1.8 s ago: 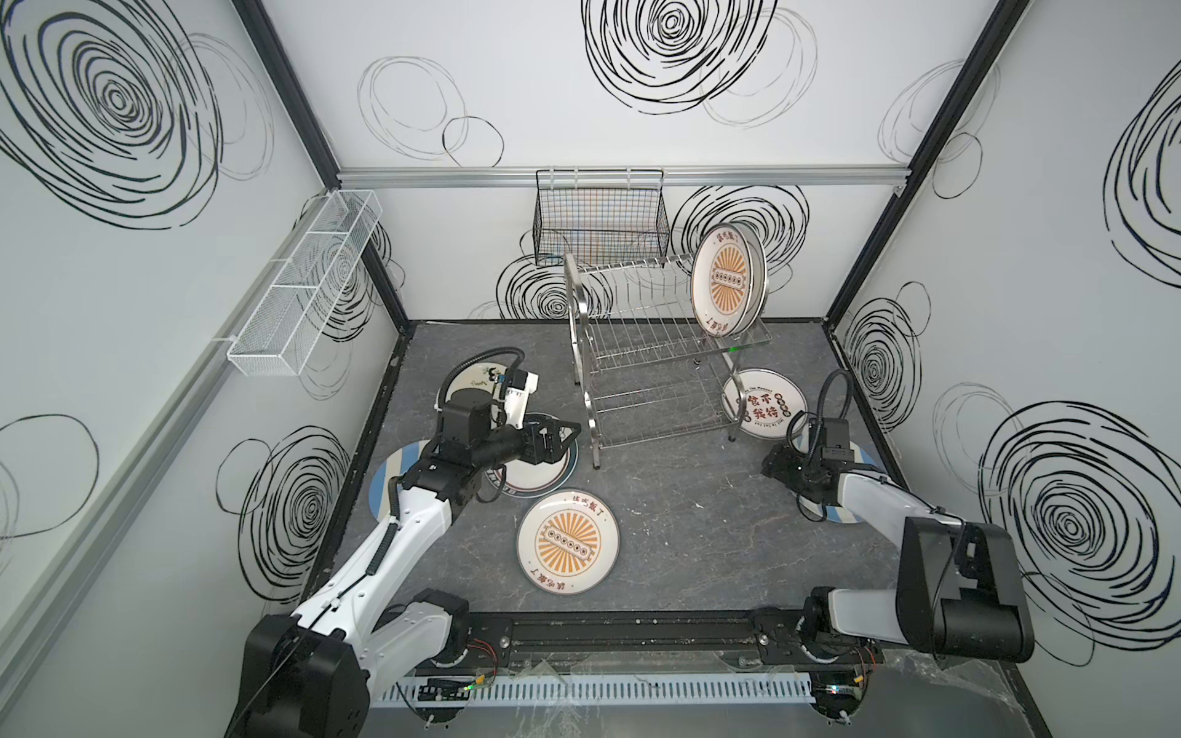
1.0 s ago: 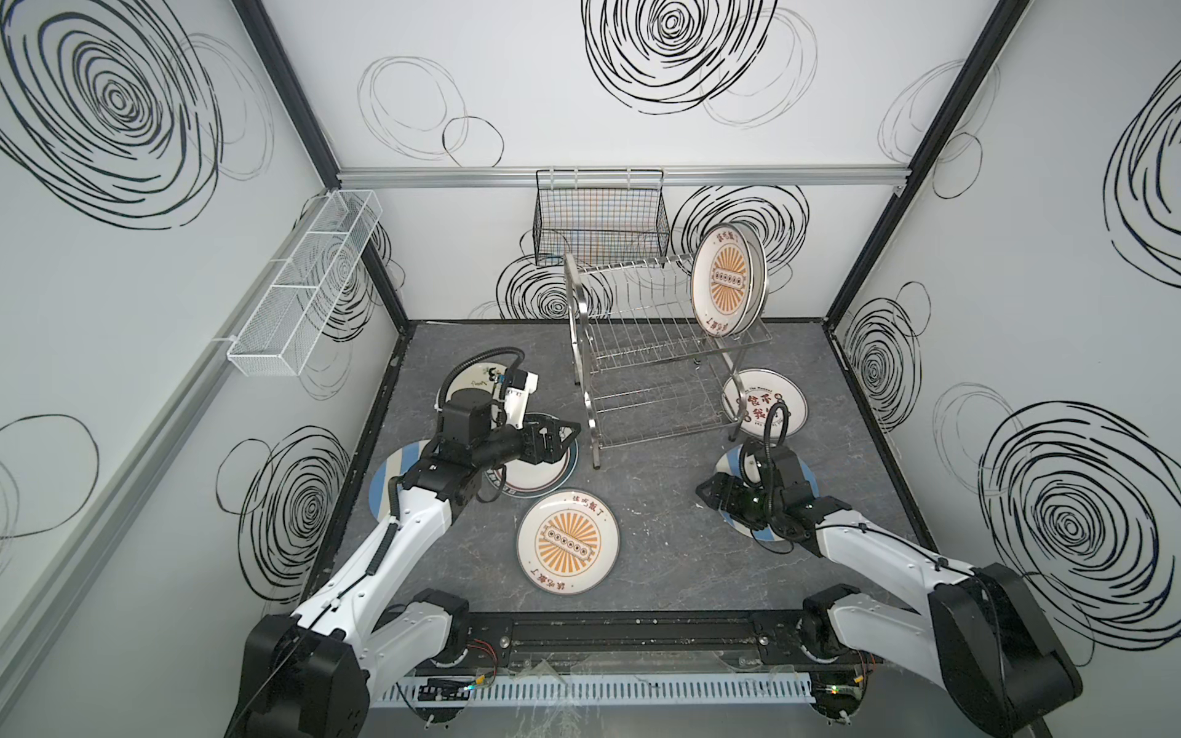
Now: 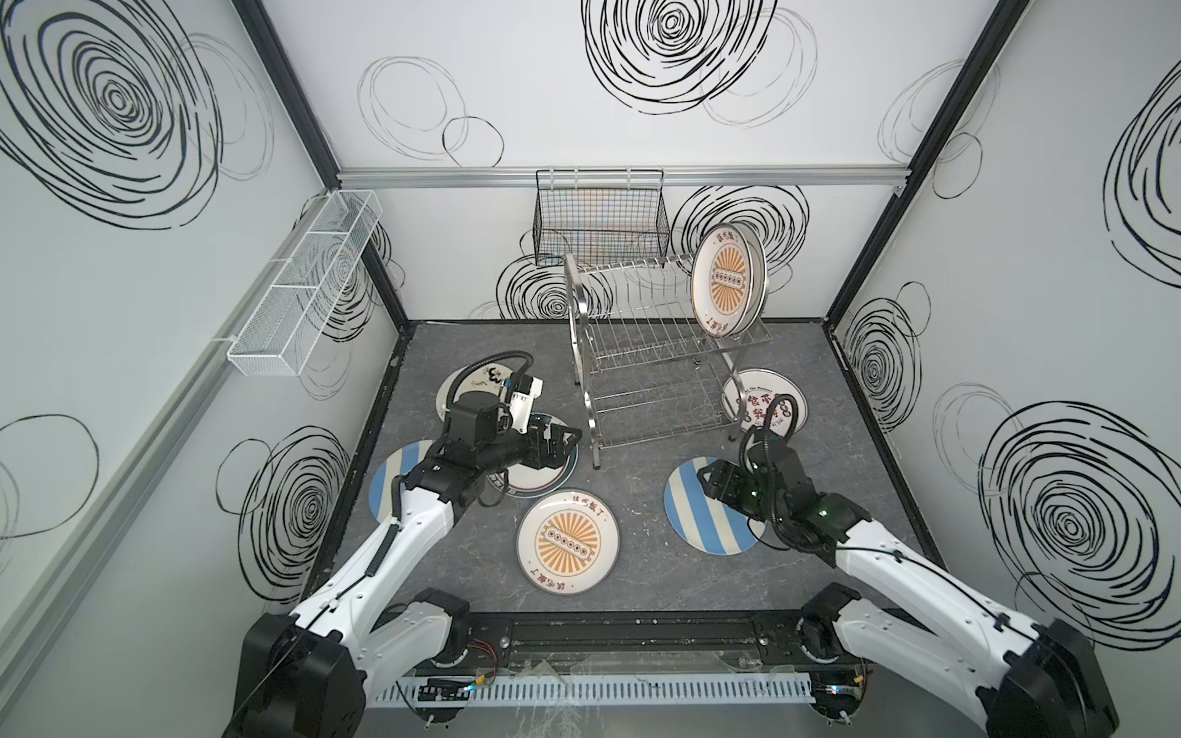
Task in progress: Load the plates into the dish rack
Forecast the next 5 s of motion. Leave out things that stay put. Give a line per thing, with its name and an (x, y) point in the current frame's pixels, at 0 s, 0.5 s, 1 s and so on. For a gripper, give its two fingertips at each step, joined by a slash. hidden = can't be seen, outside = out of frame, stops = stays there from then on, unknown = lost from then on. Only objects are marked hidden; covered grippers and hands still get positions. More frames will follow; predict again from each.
blue and white striped plate: (714, 506) (714, 506) (714, 506) (715, 506) (718, 506) (718, 500) (712, 480) stops
robot's left gripper: (548, 424)/(581, 434) (597, 494)/(627, 515) (640, 509)/(673, 533) (668, 503)/(703, 527) (669, 505)/(703, 530) (672, 506)/(705, 529) (679, 511)/(710, 537) (660, 504)/(694, 528) (663, 503)/(696, 527) (675, 505)/(707, 532) (681, 515)/(711, 544)
robot's right gripper: (697, 476)/(725, 490) (743, 494)/(772, 514) (743, 502)/(771, 522) (742, 501)/(770, 521) (739, 499)/(766, 517) (738, 502)/(761, 518) (739, 488)/(756, 503) (742, 464)/(767, 480) (742, 439)/(767, 455) (733, 442)/(757, 457) (726, 452)/(750, 466)

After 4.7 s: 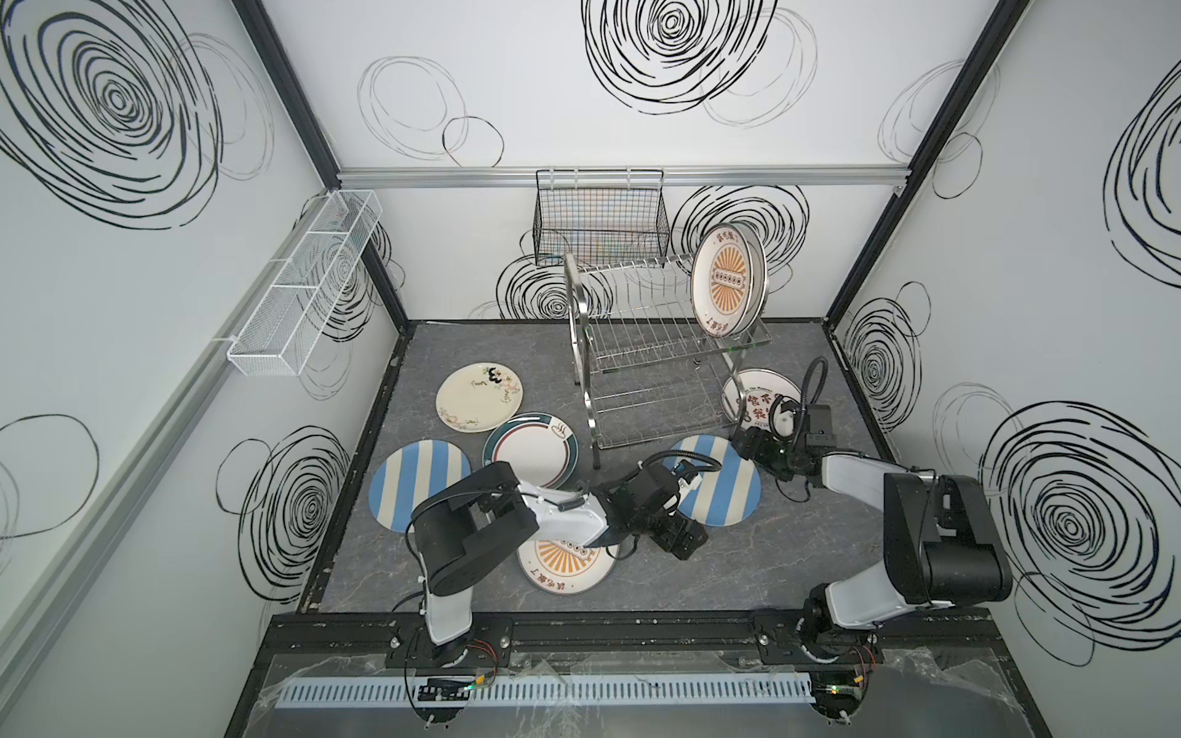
blue and white striped plate: (712, 480) (701, 483) (692, 485) (692, 485) (692, 485) (693, 491) (694, 498) (695, 504) stops
robot's left gripper: (677, 510)/(709, 537) (684, 524)/(714, 556) (652, 532)/(684, 563) (620, 492)/(654, 514) (605, 487)/(639, 507) (602, 487)/(635, 506) (606, 489)/(640, 509) (628, 502)/(662, 522) (643, 501)/(676, 521) (650, 504)/(682, 525) (656, 506)/(686, 528)
robot's right gripper: (731, 444)/(755, 459) (718, 465)/(744, 478) (722, 485)/(748, 494) (728, 485)/(735, 487) (703, 506)/(703, 506) (687, 526)/(688, 526) (688, 531)/(699, 533) (734, 482)/(764, 496) (731, 494)/(761, 508) (725, 494)/(749, 507) (721, 495)/(738, 506)

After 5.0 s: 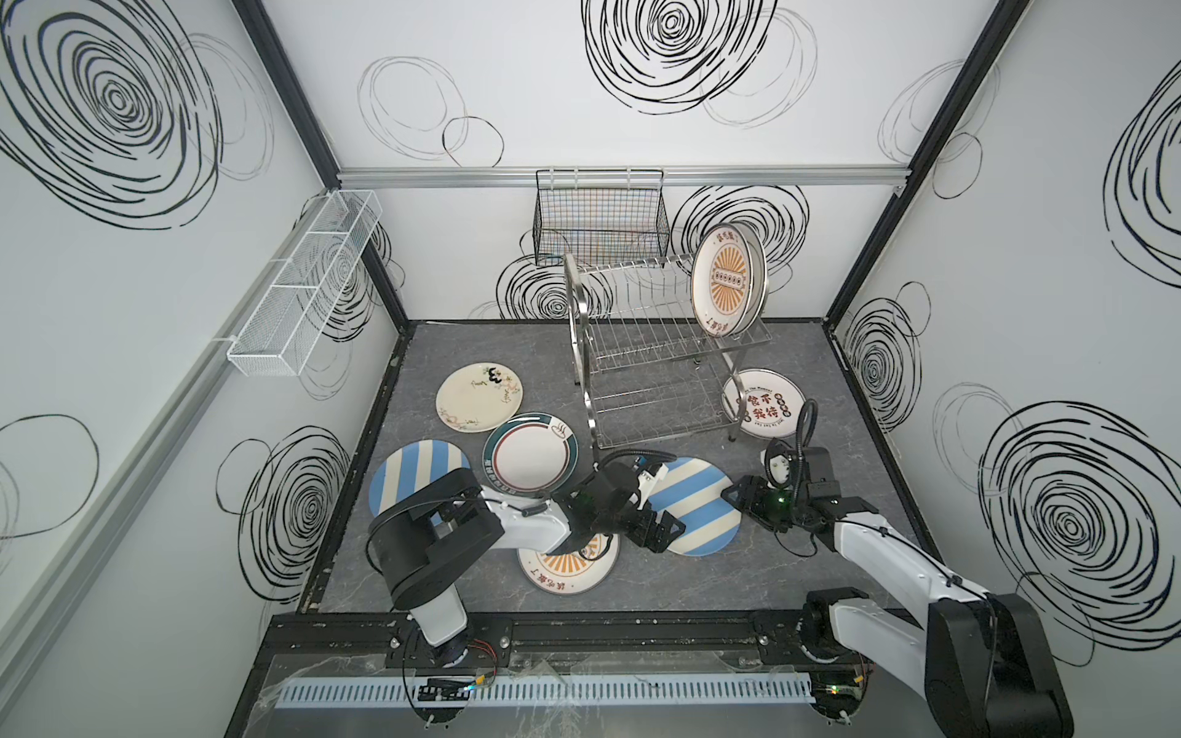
blue and white striped plate: (690, 507) (684, 506) (679, 506) (681, 506) (684, 506) (688, 503) (696, 494) (725, 452) (722, 430) (735, 353) (712, 274)
robot's left gripper: (656, 506)/(686, 528) (658, 508)/(688, 530) (630, 493)/(667, 512) (632, 495)/(668, 514) (639, 496)/(673, 515) (652, 509)/(685, 530) (652, 503)/(685, 525) (622, 475)/(655, 494) (573, 439)/(606, 453) (538, 419)/(574, 431) (517, 412)/(554, 418)
robot's right gripper: (721, 495)/(738, 506) (721, 498)/(733, 508) (721, 492)/(742, 503) (713, 499)/(735, 509) (714, 502)/(729, 510) (715, 498)/(720, 503) (728, 493)/(729, 494) (762, 445)/(764, 446) (764, 448)/(766, 448) (785, 350)/(786, 349) (736, 270)/(739, 270)

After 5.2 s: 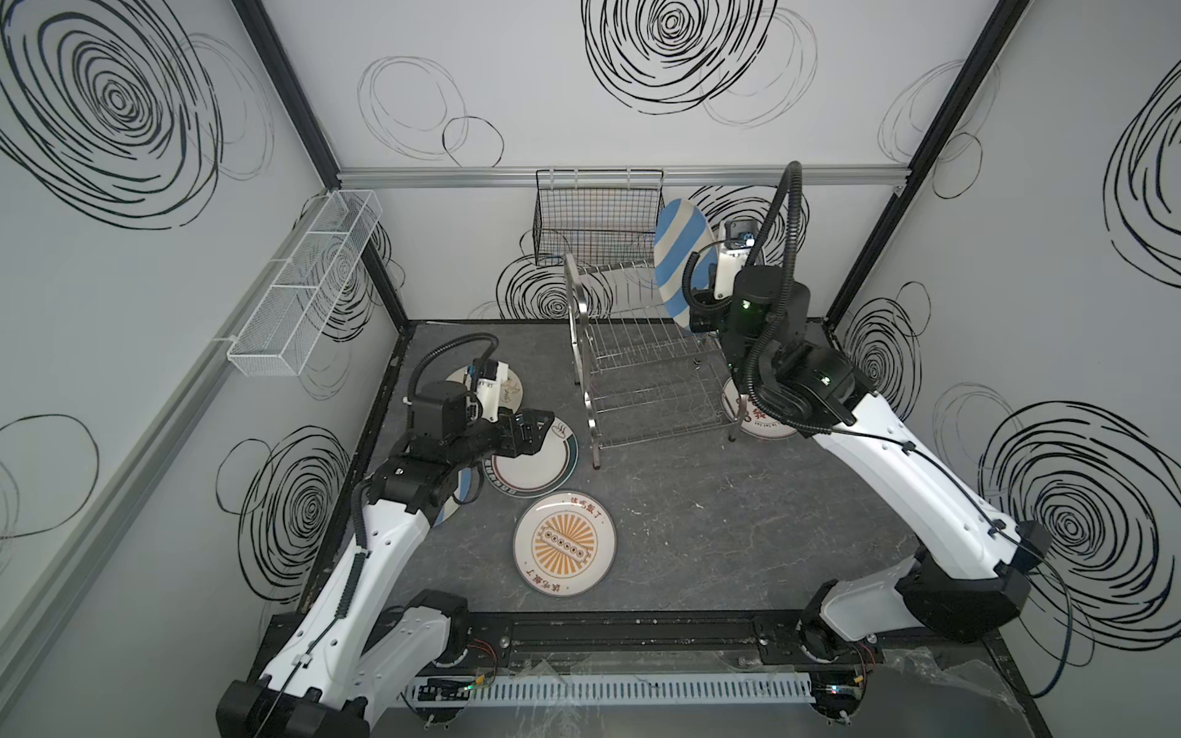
blue and white striped plate: (687, 264) (720, 245) (705, 247) (699, 245) (697, 250) (699, 262) (705, 274) (709, 279) stops
robot's right gripper: (715, 266)/(718, 266) (741, 251)/(744, 251) (724, 254)/(727, 254) (725, 248)/(728, 248) (721, 251)/(723, 251) (719, 266)/(721, 266) (715, 275)/(730, 275) (698, 277)/(734, 276) (732, 266)/(786, 266) (800, 369)/(841, 379) (795, 419)/(808, 426)

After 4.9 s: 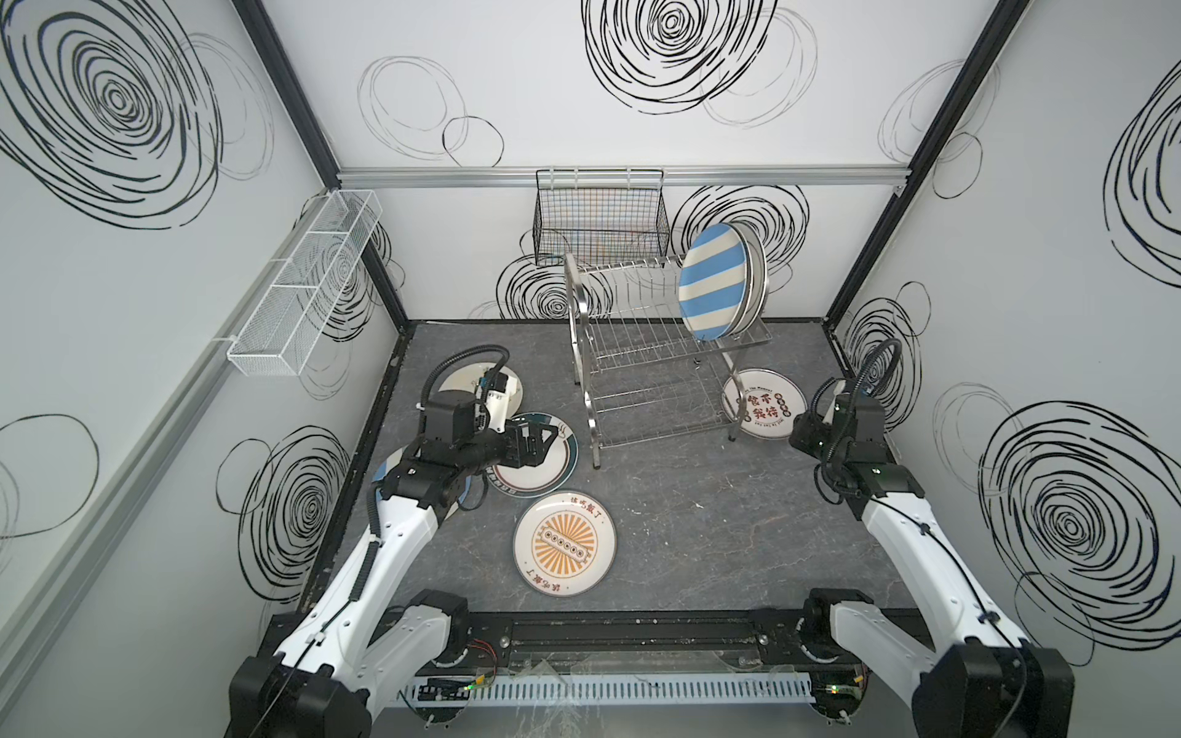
white plate with red characters: (764, 402) (764, 402) (764, 403) (767, 409) (779, 445) (764, 483) (739, 501) (714, 503) stops
robot's left gripper: (520, 424)/(556, 430) (523, 427)/(558, 434) (523, 429)/(558, 436) (523, 429)/(558, 436) (523, 429)/(558, 436) (524, 428)/(559, 436) (525, 428)/(559, 435) (546, 447)/(580, 457) (602, 490)/(637, 508) (633, 496)/(668, 516) (650, 494)/(685, 513)
robot's right gripper: (795, 418)/(813, 427) (782, 411)/(783, 411) (772, 430)/(772, 431) (775, 438)/(775, 439) (774, 468)/(775, 469) (730, 485)/(730, 485) (692, 499)/(692, 500) (663, 497)/(668, 498) (734, 481)/(759, 492) (744, 503)/(769, 516) (743, 501)/(764, 513)

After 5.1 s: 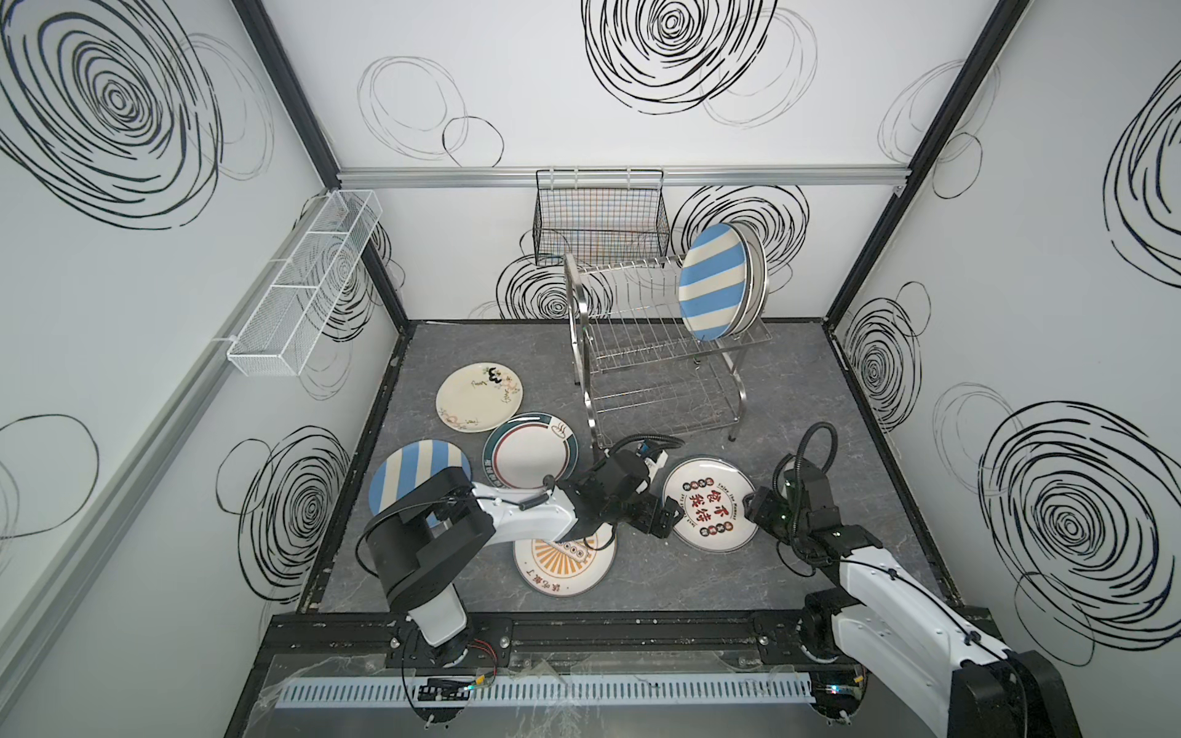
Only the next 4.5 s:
white plate with red characters: (710, 504) (710, 504) (712, 500) (714, 497) (728, 475) (740, 435) (714, 370) (691, 300) (699, 265) (699, 263)
robot's left gripper: (651, 494)/(686, 513) (663, 493)/(697, 511) (667, 494)/(700, 514) (668, 494)/(701, 514) (674, 491)/(707, 513) (630, 485)/(664, 506) (537, 439)/(572, 445) (526, 420)/(560, 424) (515, 426)/(551, 429) (514, 437)/(549, 439)
robot's right gripper: (743, 501)/(763, 513) (738, 500)/(755, 511) (745, 501)/(752, 507) (749, 497)/(750, 498) (770, 464)/(772, 465) (783, 429)/(786, 430) (764, 351)/(767, 351) (700, 264)/(704, 263) (754, 247)/(759, 247) (726, 251)/(730, 251)

